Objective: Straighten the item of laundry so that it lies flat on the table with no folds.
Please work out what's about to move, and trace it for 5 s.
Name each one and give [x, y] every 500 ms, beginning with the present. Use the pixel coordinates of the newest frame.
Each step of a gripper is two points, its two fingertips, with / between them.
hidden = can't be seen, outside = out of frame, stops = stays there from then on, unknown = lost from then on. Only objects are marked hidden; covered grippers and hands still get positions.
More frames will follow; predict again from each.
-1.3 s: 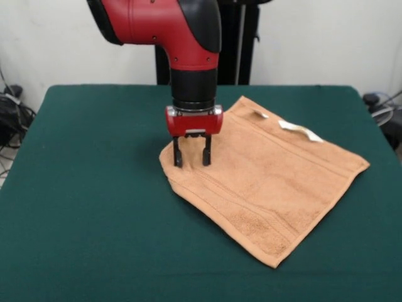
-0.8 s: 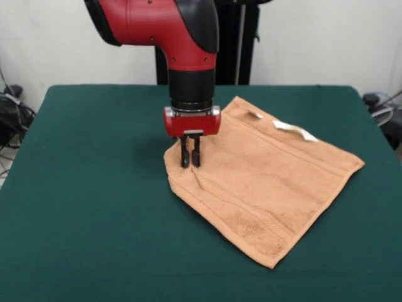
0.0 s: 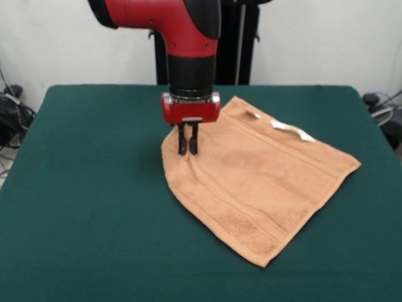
peach towel: [254, 174] [229, 169] [224, 170] [225, 174] [222, 177] [219, 180] stops
gripper: [193, 154]/[192, 154] [181, 126]/[181, 126] [181, 121]/[180, 121] [188, 126]/[166, 127] [179, 127]/[156, 128] [188, 129]/[165, 130] [199, 126]/[177, 128] [214, 116]/[192, 118] [230, 115]/[209, 118] [242, 122]/[222, 127] [251, 130]/[233, 135]

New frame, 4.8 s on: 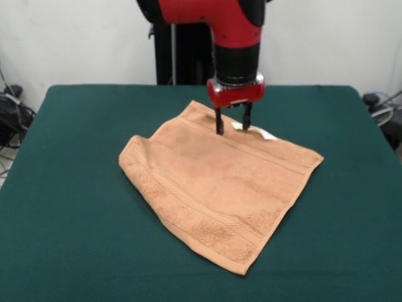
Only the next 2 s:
gripper: [246, 127]/[227, 131] [252, 132]/[234, 136] stops

